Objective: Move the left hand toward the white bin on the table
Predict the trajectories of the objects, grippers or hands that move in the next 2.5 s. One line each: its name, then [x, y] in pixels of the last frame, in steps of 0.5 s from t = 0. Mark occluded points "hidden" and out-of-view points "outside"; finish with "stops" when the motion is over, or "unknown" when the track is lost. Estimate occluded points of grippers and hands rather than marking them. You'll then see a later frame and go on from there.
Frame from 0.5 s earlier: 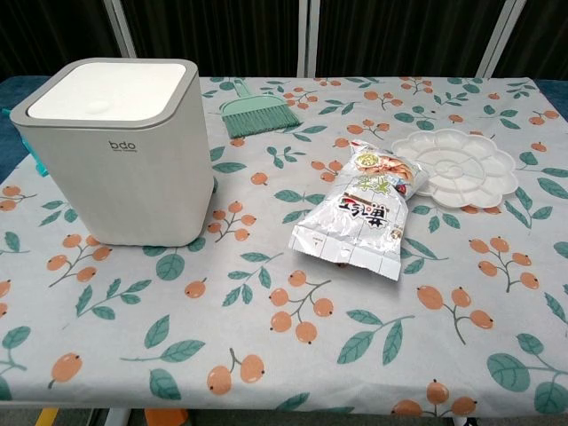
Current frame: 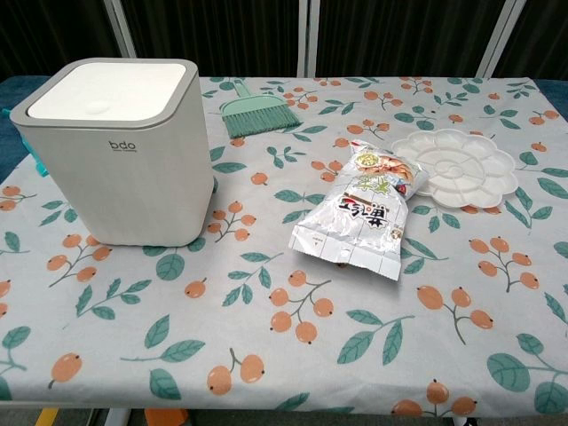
white bin lid: [110, 91] [110, 91] [110, 91] [115, 74] [120, 57] [124, 40]

